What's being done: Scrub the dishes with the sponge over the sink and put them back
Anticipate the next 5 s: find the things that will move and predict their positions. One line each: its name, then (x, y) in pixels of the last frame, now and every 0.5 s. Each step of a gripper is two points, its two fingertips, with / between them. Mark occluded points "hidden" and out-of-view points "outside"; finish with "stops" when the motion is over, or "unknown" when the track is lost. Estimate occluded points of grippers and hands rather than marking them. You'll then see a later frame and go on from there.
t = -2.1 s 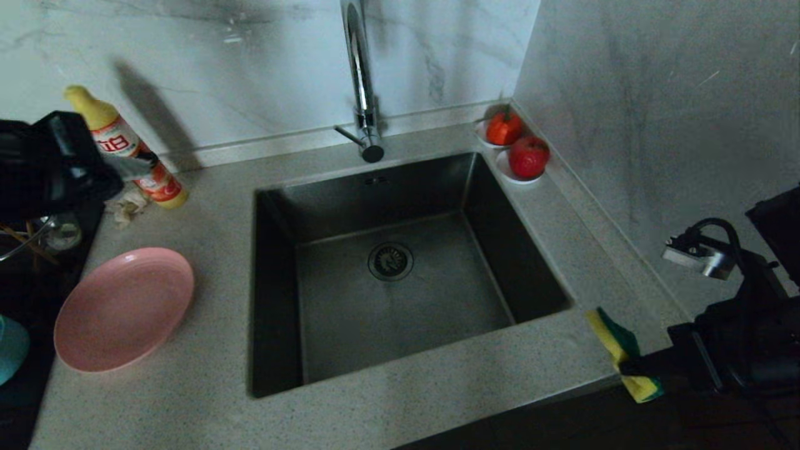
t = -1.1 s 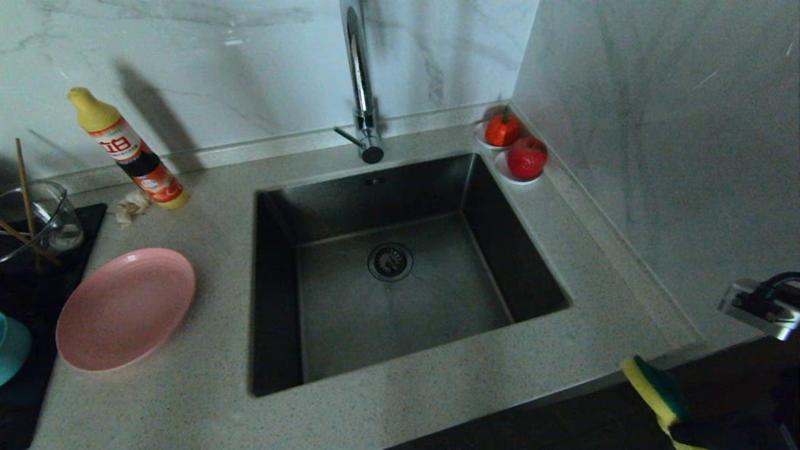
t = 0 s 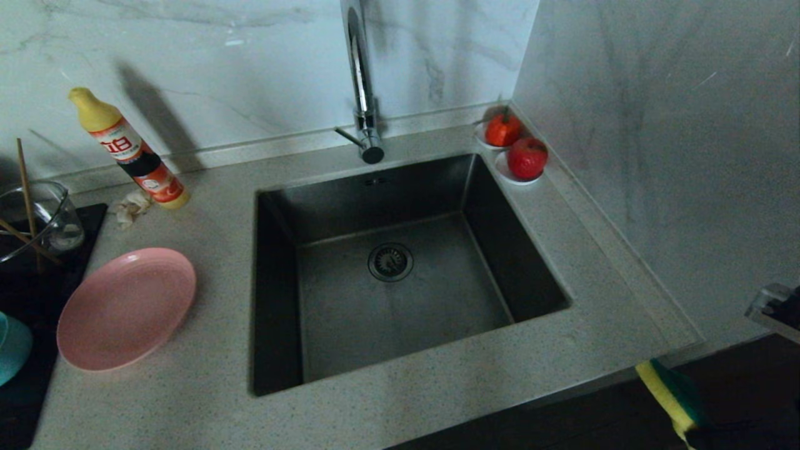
yellow and green sponge: (674, 404) (684, 406) (689, 410) (712, 427) (678, 423) (647, 395) (622, 365) (612, 343) (609, 330) (604, 319) (596, 308)
robot's right gripper: (695, 441)/(696, 440) (706, 446)/(707, 445) outside outside outside (641, 413)/(642, 412) (630, 387)/(631, 386) (620, 367)/(621, 366) (618, 355)/(619, 354) (607, 340)/(608, 339) (601, 333)/(602, 332)

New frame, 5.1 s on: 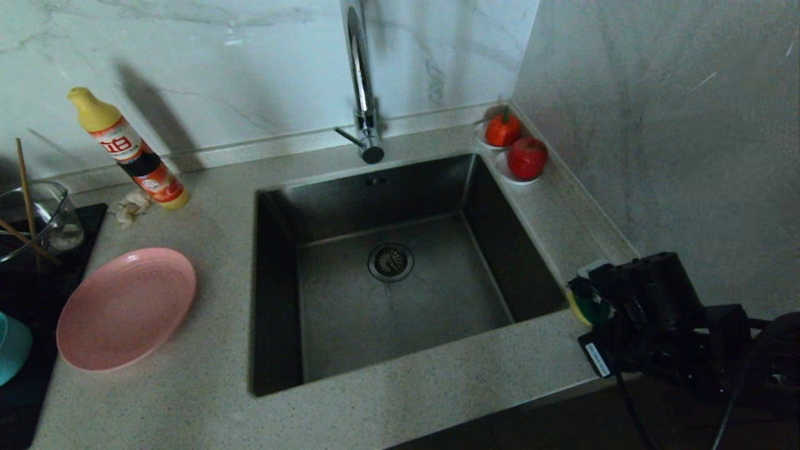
yellow and green sponge: (594, 305) (587, 295) (584, 289) (577, 288) (572, 291) (570, 293) (569, 294) stops
robot's right gripper: (598, 330)/(600, 330) (592, 320)/(593, 320) (590, 316)/(591, 316) (584, 319)/(609, 308) (585, 320)/(629, 301) (586, 321)/(641, 297) (586, 317)/(646, 293) (584, 316)/(647, 291) (585, 318)/(649, 293) (589, 318)/(653, 294) (594, 313)/(659, 290)

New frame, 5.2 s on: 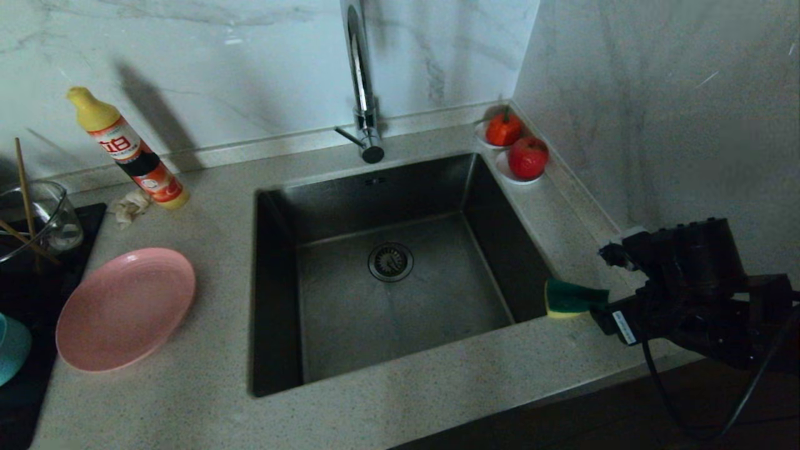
yellow and green sponge: (575, 299) (576, 300) (581, 304) (586, 308) (591, 312) (603, 317) (621, 324) stops
robot's right gripper: (596, 314)/(662, 291) (601, 313)/(667, 290) (608, 320)/(675, 294) (615, 325)/(683, 299) (618, 326)/(687, 299) (633, 324)/(670, 309) (650, 321)/(651, 321) (640, 315)/(642, 315) (645, 338)/(646, 337) (724, 422)/(725, 421) outside

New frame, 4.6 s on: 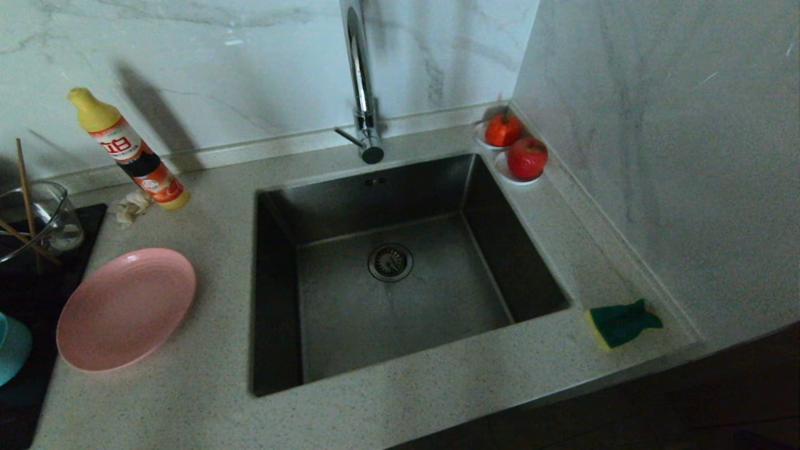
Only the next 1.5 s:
robot's right gripper: (741, 441)/(742, 440) outside outside outside

